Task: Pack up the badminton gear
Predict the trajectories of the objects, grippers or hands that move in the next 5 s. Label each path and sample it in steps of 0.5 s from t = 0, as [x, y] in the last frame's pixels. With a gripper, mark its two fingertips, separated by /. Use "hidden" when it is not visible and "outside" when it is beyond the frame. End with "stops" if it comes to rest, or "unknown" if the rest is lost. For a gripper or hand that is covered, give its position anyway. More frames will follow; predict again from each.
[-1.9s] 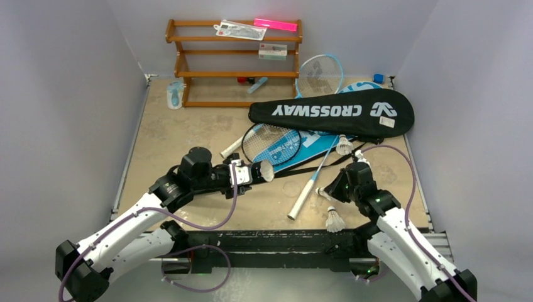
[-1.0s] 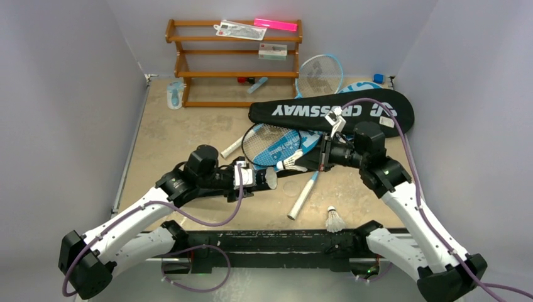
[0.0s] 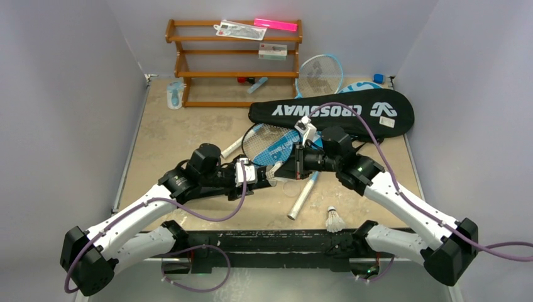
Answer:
white shuttlecock: [334, 220] [334, 220] [334, 220] [334, 220] [334, 220] [334, 220] [334, 220] [334, 220] [334, 220] [330, 220] [325, 214]
robot's right gripper: [275, 173]/[275, 173] [265, 176]/[271, 174] [260, 179]/[269, 176] [249, 185]/[257, 181] [249, 187]/[257, 182] [271, 182]/[285, 176] [309, 188]/[331, 194] [320, 202]/[339, 206] [324, 209]/[342, 211] [321, 209]/[332, 210] [321, 205]/[329, 206]

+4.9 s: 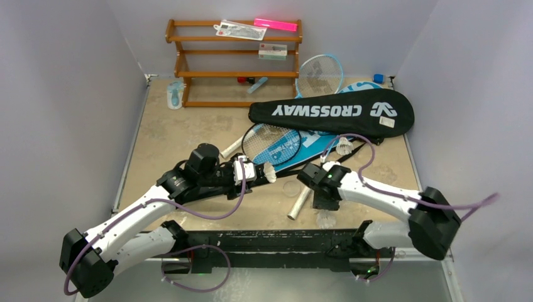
black shuttlecock tube: [223, 185] [220, 182] [212, 174] [212, 174] [213, 175] [214, 175] [214, 176] [216, 178] stops
white shuttlecock: [268, 173] [263, 165] [249, 147] [251, 148] [252, 149] [253, 150] [254, 151] [258, 155] [261, 158] [264, 164] [261, 164]
white shuttlecock: [326, 217] [311, 202] [285, 194] [285, 194] [285, 194] [285, 194] [283, 194] [287, 187] [290, 187] [283, 159] [272, 156]
robot's left gripper: [249, 171]/[252, 190] [248, 170]/[251, 189] [228, 153]/[238, 169] [230, 154]/[239, 170] [233, 154]/[241, 171] [234, 155]/[242, 172] [234, 155]/[242, 172] [239, 158]/[246, 175] [242, 160]/[248, 179] [247, 165]/[250, 183] [248, 161]/[251, 182]
robot's right gripper: [321, 207]/[329, 208] [297, 185]/[305, 186] [264, 177]/[274, 176] [275, 188]/[289, 182] [284, 205]/[298, 197] [285, 196]/[297, 191] [288, 193]/[290, 192] [296, 182]/[296, 182] [299, 182]/[299, 182] [296, 150]/[296, 150] [282, 148]/[282, 148]

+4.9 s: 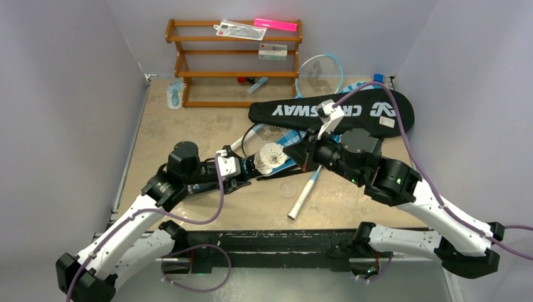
white shuttlecock: [272, 156] [270, 159] [267, 163] [265, 165] [263, 168] [262, 171] [261, 170] [261, 166] [261, 162] stops
robot's right gripper: [284, 147]/[284, 147] [274, 150]/[274, 150] [273, 160]/[279, 157] [268, 168]/[281, 161] [262, 169]/[276, 162] [257, 171]/[270, 164] [255, 172]/[269, 165] [275, 162]/[293, 154] [319, 144]/[334, 152] [333, 129]/[344, 147] [343, 130]/[349, 148]

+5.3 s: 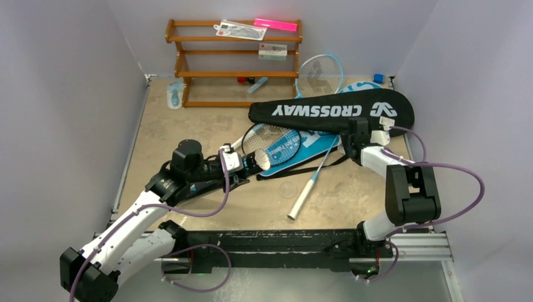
black shuttlecock tube: [219, 179] [219, 179] [221, 181] [223, 183] [223, 183] [223, 183] [221, 184] [220, 185] stops
white shuttlecock: [344, 145] [343, 134] [319, 141] [290, 157] [277, 164] [270, 165] [267, 165] [265, 166] hidden hidden [266, 169]
robot's left gripper: [245, 161]/[249, 180] [245, 161]/[249, 179] [248, 166]/[251, 185] [251, 168]/[253, 187] stops
robot's right gripper: [345, 135]/[347, 142] [349, 131]/[349, 131] [318, 128]/[318, 128] [296, 158]/[296, 158] [278, 165]/[278, 165] [264, 164]/[269, 160] [258, 170]/[268, 163] [257, 183]/[261, 170] [248, 192]/[252, 177] [243, 195]/[248, 179] [254, 189]/[263, 172]

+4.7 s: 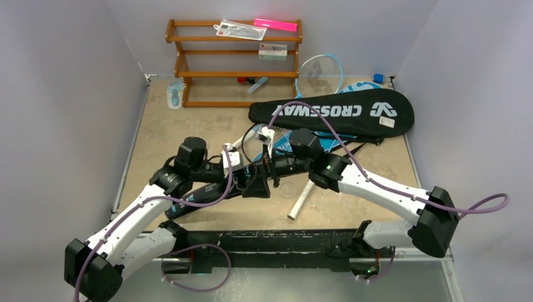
black shuttlecock tube: [213, 192] [221, 185] [222, 186] [221, 187] [221, 186] [220, 183] [217, 179] [216, 178] [217, 175] [229, 159] [246, 158]
white shuttlecock: hidden [266, 169] [266, 170] [264, 173] [267, 171] [265, 164] [259, 156] [257, 154] [257, 150] [253, 128] [249, 122]
clear round tube lid: [288, 189] [288, 189] [288, 189] [288, 189] [288, 189] [288, 189] [288, 189] [288, 189] [286, 186] [287, 167] [293, 152]
robot's left gripper: [248, 174]/[250, 191] [253, 172]/[253, 190] [253, 172]/[253, 191] [252, 174]/[252, 192] [253, 172]/[253, 191] [251, 168]/[252, 187] [241, 158]/[247, 175] [241, 157]/[247, 175] [241, 157]/[247, 175] [244, 133]/[253, 151] [255, 133]/[262, 150]
robot's right gripper: [242, 194]/[248, 178] [266, 177]/[277, 162] [272, 169]/[272, 169] [252, 178]/[252, 178] [269, 170]/[269, 170] [286, 179]/[297, 174] [293, 188]/[300, 186] [290, 183]/[296, 182] [294, 185]/[294, 185] [298, 165]/[298, 165] [306, 152]/[306, 152]

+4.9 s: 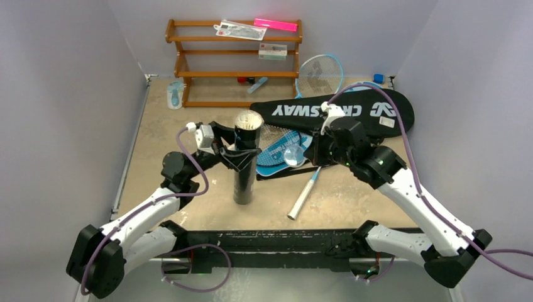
white shuttlecock: [249, 121] [247, 133] [238, 139] [238, 138] [241, 138] [243, 138] [244, 138] [244, 138] [239, 138] [234, 137] [233, 136]
clear round tube lid: [294, 155] [282, 131] [259, 119] [244, 129] [245, 131] [243, 129] [244, 132] [244, 135] [239, 136] [234, 136] [233, 135]
robot's left gripper: [253, 132]/[261, 148] [255, 139]/[262, 157] [249, 139]/[259, 161] [250, 137]/[260, 159] [253, 139]/[261, 159] [254, 141]/[262, 161] [254, 141]/[262, 161] [255, 141]/[262, 161] [251, 139]/[261, 162] [242, 132]/[255, 158] [221, 133]/[239, 162]
robot's right gripper: [305, 153]/[305, 153] [300, 125]/[300, 125] [270, 113]/[270, 113] [255, 120]/[255, 120] [254, 124]/[254, 124] [252, 121]/[252, 121] [254, 124]/[254, 124] [251, 129]/[257, 124] [238, 133]/[253, 121] [232, 132]/[248, 120] [232, 130]/[248, 118]

